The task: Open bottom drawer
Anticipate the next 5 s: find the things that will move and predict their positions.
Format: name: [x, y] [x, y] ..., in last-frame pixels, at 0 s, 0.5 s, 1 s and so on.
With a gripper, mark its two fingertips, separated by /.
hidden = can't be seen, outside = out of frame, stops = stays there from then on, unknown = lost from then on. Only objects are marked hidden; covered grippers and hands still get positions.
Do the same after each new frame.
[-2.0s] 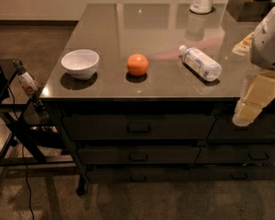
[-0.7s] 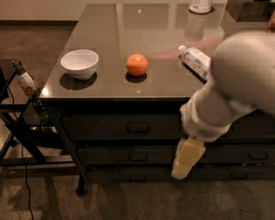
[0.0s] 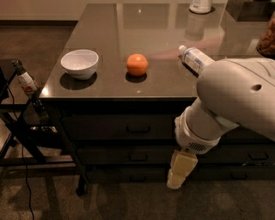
robot gripper with yellow fingers: [173, 186]/[178, 123] [168, 198]/[174, 141] [163, 204]/[171, 150] [161, 206]/[169, 156] [159, 210]/[168, 164] [157, 213]/[167, 170] [156, 213]/[166, 171] [154, 208]/[165, 171] [153, 205]/[164, 171] [152, 204]/[164, 172] [151, 201]/[163, 171]

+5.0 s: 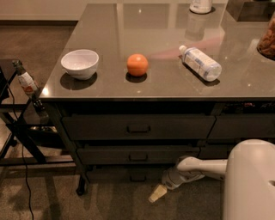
dark gray drawer with black handle: [138, 172] [138, 172] [138, 172] [138, 172] [138, 173] [138, 174] [138, 177] stops
robot gripper with yellow fingers: [151, 201]/[163, 171] [150, 197]/[163, 170] [150, 195]/[162, 168] [150, 193]/[162, 167] [150, 195]/[161, 168] [149, 199]/[161, 171] [151, 202]/[162, 176] [151, 202]/[162, 176] [150, 202]/[162, 175] [149, 200]/[161, 174] [151, 202]/[163, 176]

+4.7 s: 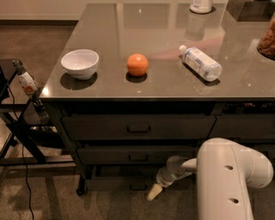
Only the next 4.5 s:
dark gray drawer with black handle: [138, 177] [138, 178] [138, 180] [138, 182] [138, 185] [138, 185] [138, 186] [138, 189] [137, 194] [137, 198]
robot gripper with yellow fingers: [149, 199]/[161, 174] [152, 203]/[163, 177] [156, 208]/[165, 180] [159, 212]/[168, 184] [162, 218]/[171, 189] [160, 217]/[169, 188] [163, 218]/[171, 191] [168, 218]/[175, 195] [174, 218]/[182, 202] [178, 218]/[186, 207]

